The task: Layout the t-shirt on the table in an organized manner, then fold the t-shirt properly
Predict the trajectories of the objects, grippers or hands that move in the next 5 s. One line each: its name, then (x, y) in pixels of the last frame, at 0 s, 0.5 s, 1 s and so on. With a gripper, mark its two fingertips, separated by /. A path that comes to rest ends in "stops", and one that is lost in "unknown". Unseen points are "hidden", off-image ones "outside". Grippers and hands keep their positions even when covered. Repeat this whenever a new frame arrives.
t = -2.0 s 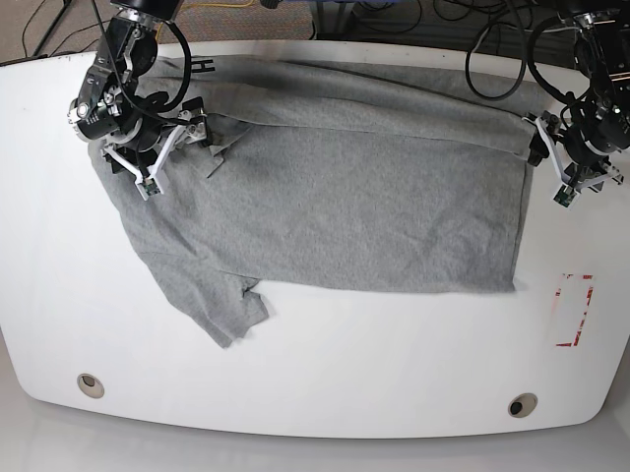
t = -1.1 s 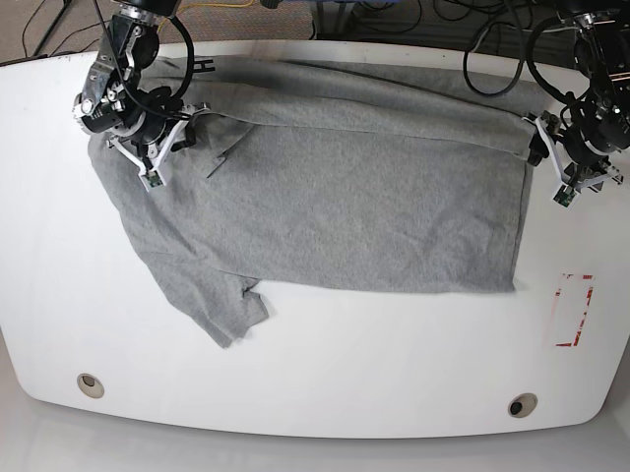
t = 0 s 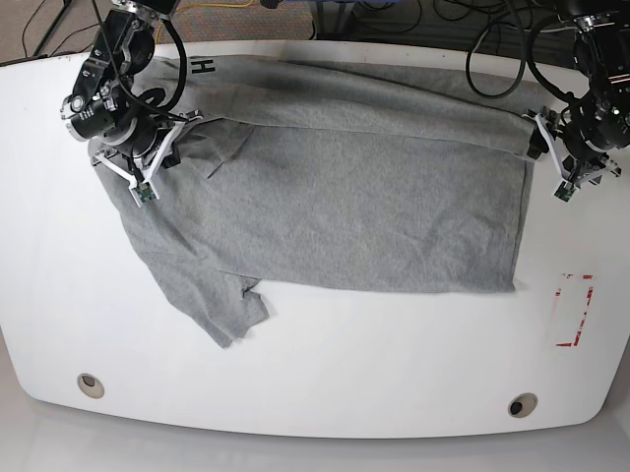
robot's left gripper: (556, 176)/(531, 161) (556, 176)/(530, 161) (556, 176)/(530, 161) (556, 176)/(531, 161) (556, 176)/(530, 161) (547, 178)/(522, 162) (539, 149)/(515, 134) (533, 117)/(513, 105) (533, 116)/(513, 105) (538, 105)/(518, 93) (543, 141)/(521, 127)
robot's right gripper: (175, 165)/(174, 165) (172, 181)/(171, 181) (170, 193)/(169, 194) (170, 202)/(169, 202) (177, 198)/(160, 204) (145, 174)/(103, 184) (112, 124)/(71, 129) (119, 104)/(79, 108) (115, 101)/(75, 107) (105, 112)/(65, 118) (97, 184)/(56, 188)

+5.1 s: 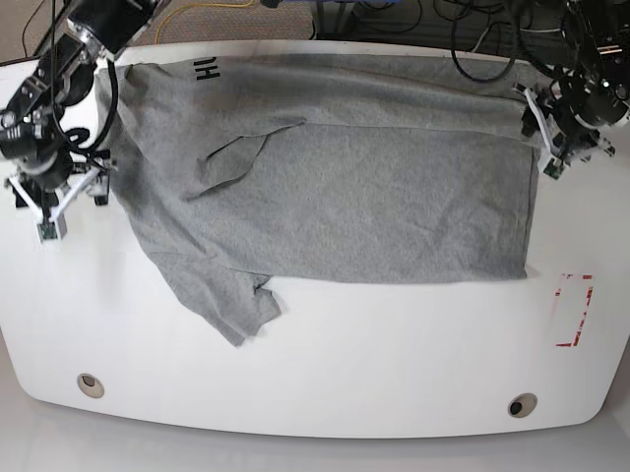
robot's left gripper: (546, 155)/(525, 142) (571, 264)/(547, 253) (579, 312)/(556, 305) (574, 309)/(551, 302) (566, 292)/(544, 287) (550, 277)/(531, 276) (545, 270)/(519, 274) (534, 272)/(508, 274) (507, 277)/(496, 277) (503, 277)/(501, 277) (517, 285)/(515, 285)
robot's right gripper: (100, 205)/(58, 208) (129, 279)/(91, 280) (169, 287)/(136, 283) (185, 282)/(155, 275) (203, 285)/(174, 279) (191, 277)/(188, 276) (191, 276)/(187, 275) (190, 276)/(187, 275) (190, 275)/(187, 275) (187, 280)/(186, 280) (168, 297)/(167, 297)

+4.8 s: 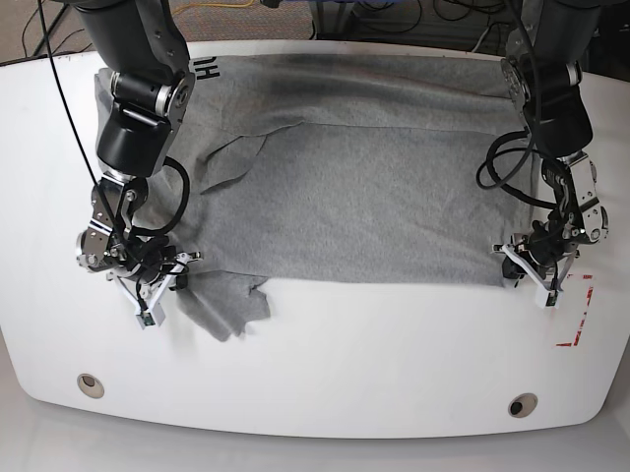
grey t-shirt: (316, 174) (315, 188) (316, 179) (317, 166) (320, 153) (317, 149) stops
robot's left gripper: (512, 281)/(509, 281) (523, 290)/(520, 290) (519, 273)/(517, 272) (520, 241)/(517, 240) (531, 216)/(529, 215) (531, 197)/(529, 196) (540, 193)/(532, 190) (552, 205)/(535, 197) stops
robot's right gripper: (180, 287)/(179, 288) (153, 303)/(152, 303) (131, 288)/(130, 288) (116, 252)/(115, 252) (120, 212)/(119, 213) (143, 175)/(142, 175) (145, 164)/(104, 176) (151, 210)/(109, 219) (184, 224)/(147, 227) (215, 228)/(180, 234) (199, 229)/(191, 231)

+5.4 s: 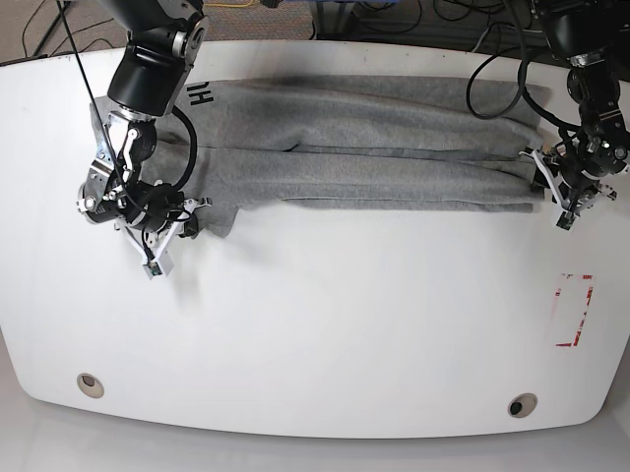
robot's left gripper: (552, 205)/(535, 197) (551, 204)/(534, 196) (548, 195)/(531, 188) stops
robot's right gripper: (192, 235)/(191, 235) (175, 231)/(174, 231) (197, 180)/(196, 181) (213, 135)/(212, 136) (221, 102)/(198, 116) (173, 142)/(152, 153) (181, 134)/(161, 141) (239, 90)/(220, 103) (247, 87)/(231, 104) (193, 145)/(173, 158) (209, 138)/(189, 149)

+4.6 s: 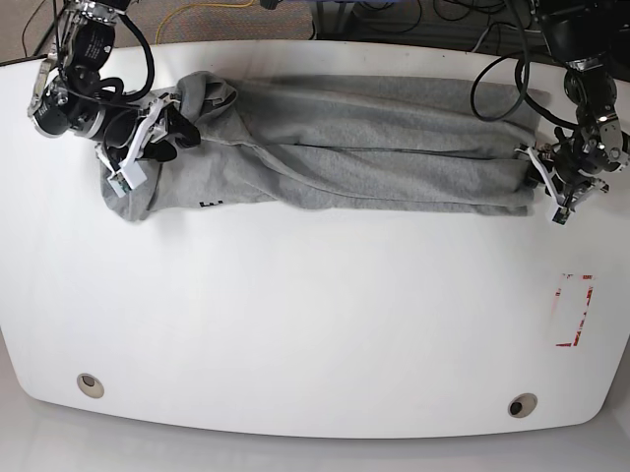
robot's left gripper: (544, 195)/(527, 188) (543, 195)/(527, 188) (543, 195)/(527, 188) (543, 195)/(527, 188) (543, 195)/(527, 188) (543, 195)/(527, 188) (545, 207)/(528, 198) (515, 186)/(497, 176) (494, 165)/(477, 156) stops
robot's right gripper: (195, 146)/(175, 158) (209, 134)/(188, 145) (214, 132)/(202, 139) (218, 135)/(217, 135) (252, 108)/(251, 110) (269, 84)/(243, 110) (206, 120)/(188, 133) (165, 155)/(152, 160) (162, 177)/(150, 180) (147, 211)/(109, 222) (155, 217)/(117, 225)

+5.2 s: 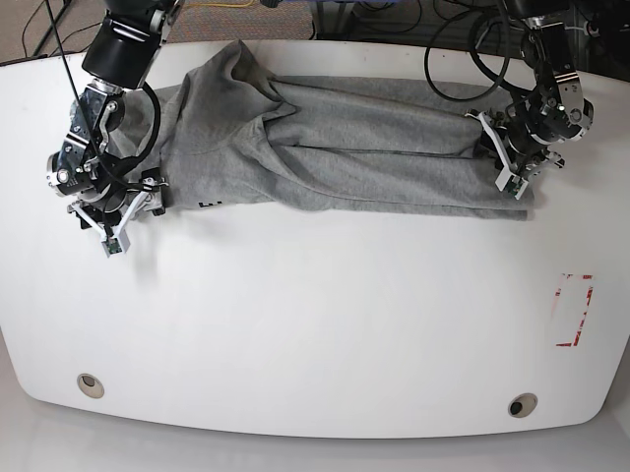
robot's left gripper: (494, 166)/(477, 158) (494, 166)/(477, 157) (496, 167)/(479, 159) (495, 168)/(478, 160) (496, 168)/(479, 160) (497, 171)/(480, 163) (497, 172)/(480, 164) (497, 172)/(480, 164) (497, 172)/(480, 164) (498, 169)/(480, 159) (555, 191)/(523, 184)
robot's right gripper: (158, 216)/(121, 224) (135, 222)/(121, 224) (117, 223)/(107, 225) (101, 223)/(91, 225) (86, 207)/(76, 209) (69, 203)/(59, 204) (69, 215)/(58, 217) (128, 187)/(116, 189) (163, 165)/(153, 165) (161, 170)/(151, 171) (161, 170)/(151, 171)

